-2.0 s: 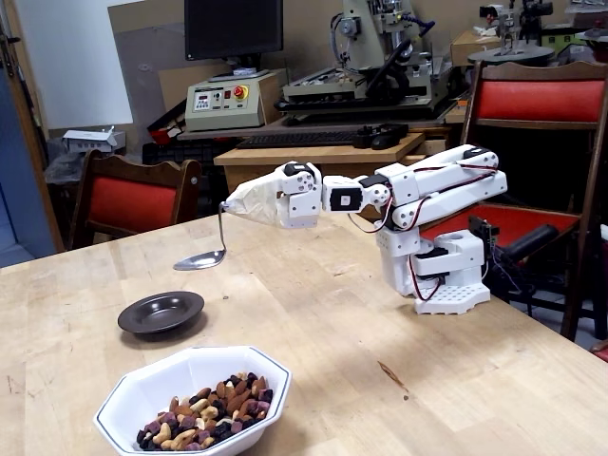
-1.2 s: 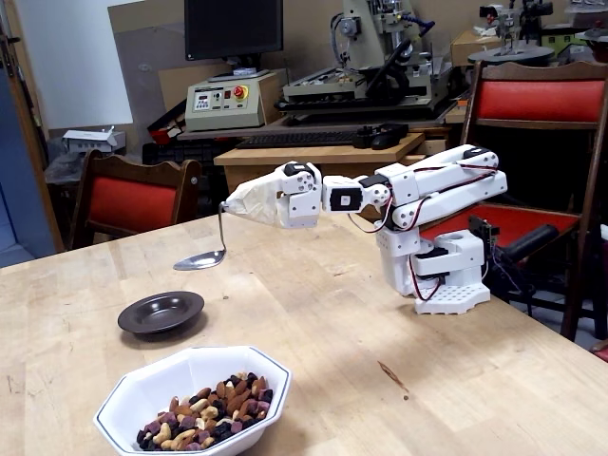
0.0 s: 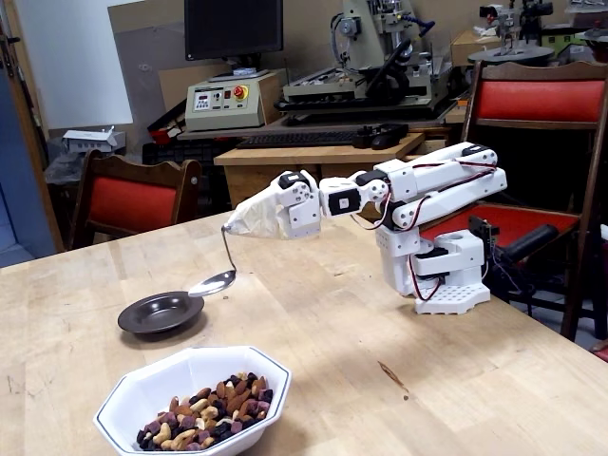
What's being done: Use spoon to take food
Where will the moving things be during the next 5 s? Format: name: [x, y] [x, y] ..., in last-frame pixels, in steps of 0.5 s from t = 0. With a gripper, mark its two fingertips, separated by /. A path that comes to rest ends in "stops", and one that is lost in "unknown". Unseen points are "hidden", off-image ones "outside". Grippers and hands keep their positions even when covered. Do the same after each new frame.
bent metal spoon: [219, 272] [207, 258] [154, 242] [186, 276] [219, 294] [215, 271] [215, 266] [221, 274] [241, 287] [260, 298] [279, 305]
gripper: [228, 221]/[228, 221] [216, 210]/[216, 210] [156, 189]/[156, 189] [171, 227]/[171, 227] [193, 254]/[193, 254] [197, 217]/[197, 217] [198, 216]/[198, 216] [208, 226]/[208, 226] [215, 230]/[215, 230] [251, 243]/[251, 243] [277, 248]/[277, 248]

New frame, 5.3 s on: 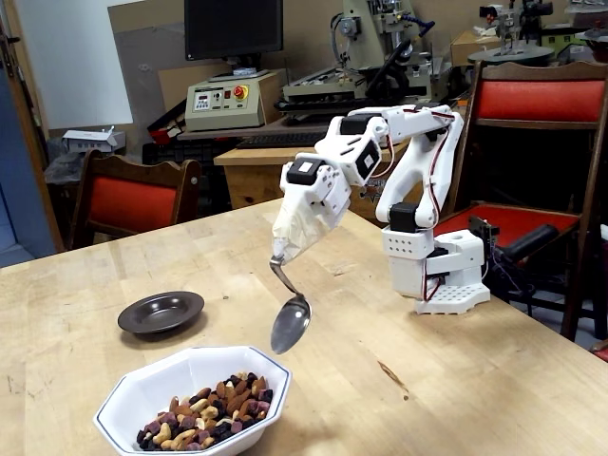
bent metal spoon: [290, 310] [275, 319] [262, 329] [256, 339] [250, 348] [243, 359] [230, 373] [219, 383] [211, 380] [202, 378] [206, 381]
spoonful of nuts and dried fruit: [201, 401] [201, 401] [201, 401] [201, 401] [201, 401] [199, 401] [192, 403] [187, 403] stops
gripper: [275, 255]/[275, 255] [249, 273]/[249, 273] [240, 278]/[240, 278] [234, 288]/[234, 288] [234, 307]/[234, 307] [226, 316]/[226, 316] [216, 335]/[216, 335] [204, 345]/[204, 345] [194, 338]/[194, 338] [189, 330]/[189, 330] [188, 329]/[188, 329]

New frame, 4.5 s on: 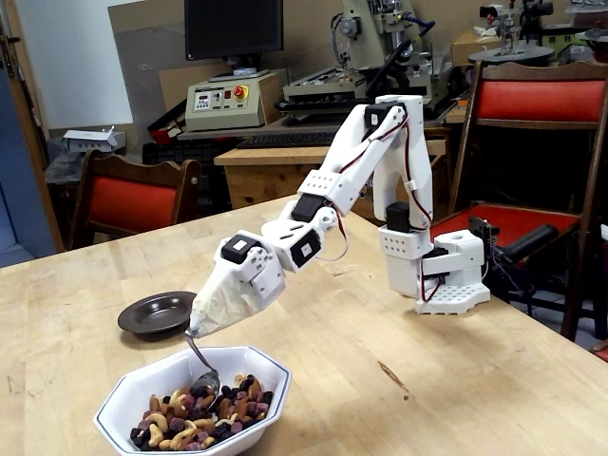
bent metal spoon: [202, 378] [206, 381] [207, 382] [202, 380] [198, 378] [193, 375] [192, 373] [192, 373] [186, 363] [178, 350] [175, 348]
spoonful of nuts and dried fruit: [184, 401] [187, 402] [189, 403] [186, 400] [183, 397] [181, 393] [180, 391] [180, 391] [173, 381] [163, 368] [161, 365]
gripper: [189, 330]/[189, 330] [188, 329]/[188, 329] [192, 329]/[192, 329] [193, 319]/[193, 319] [193, 326]/[193, 326] [197, 313]/[197, 313] [197, 311]/[197, 311] [197, 311]/[197, 311] [194, 297]/[194, 297] [193, 286]/[193, 286] [192, 286]/[192, 286]

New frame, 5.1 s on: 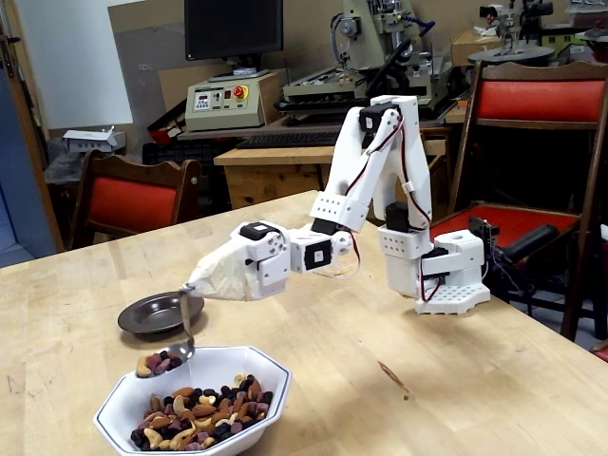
bent metal spoon: [173, 346] [140, 316] [133, 294] [137, 282] [142, 269] [146, 256] [153, 263] [160, 269] [159, 258] [160, 253] [161, 249]
spoonful of nuts and dried fruit: [159, 363] [125, 330] [119, 307] [125, 293] [131, 280] [138, 266] [145, 272] [152, 279] [151, 267] [152, 261] [154, 257]
gripper: [187, 283]/[187, 283] [154, 262]/[154, 262] [145, 246]/[145, 246] [146, 228]/[146, 228] [150, 219]/[150, 219] [153, 215]/[153, 215] [153, 215]/[153, 215] [157, 219]/[157, 219] [165, 213]/[165, 213] stops

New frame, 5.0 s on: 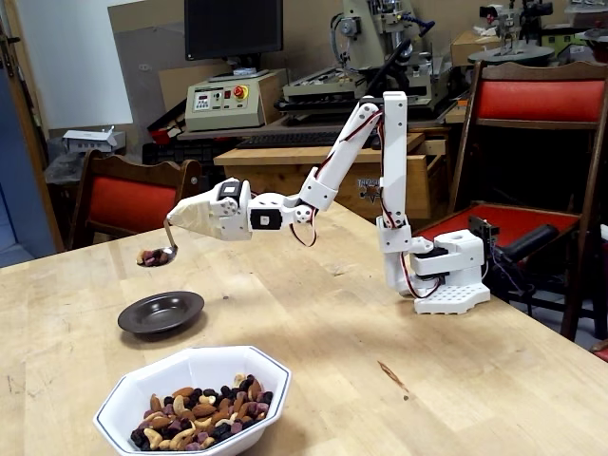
bent metal spoon: [161, 249] [162, 245] [189, 270] [195, 276] [195, 271] [195, 268] [195, 268] [190, 287] [184, 307] [153, 294] [145, 294]
spoonful of nuts and dried fruit: [154, 257] [155, 253] [165, 300] [166, 312] [166, 311] [161, 314] stops
gripper: [165, 212]/[165, 212] [165, 212]/[165, 212] [188, 243]/[188, 243] [191, 246]/[191, 246] [191, 245]/[191, 245] [191, 244]/[191, 244] [191, 244]/[191, 244] [185, 253]/[185, 253] [184, 264]/[184, 264] [164, 249]/[164, 249] [161, 245]/[161, 245]

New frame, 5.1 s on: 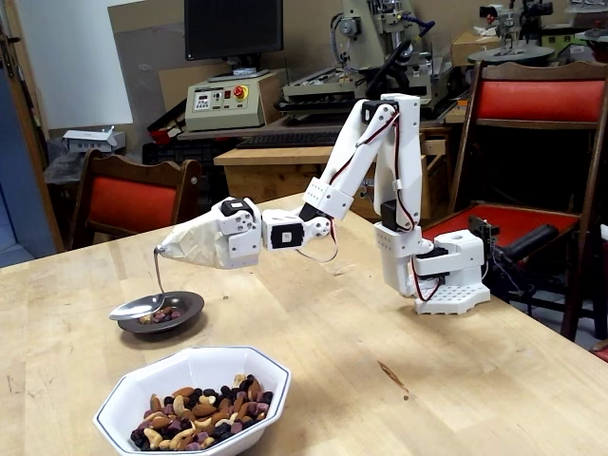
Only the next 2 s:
bent metal spoon: [145, 294] [154, 298] [157, 275] [166, 275] [176, 272]
gripper: [162, 246]/[162, 246] [164, 252]/[164, 252] [168, 221]/[168, 221] [170, 227]/[170, 227] [198, 213]/[198, 213]

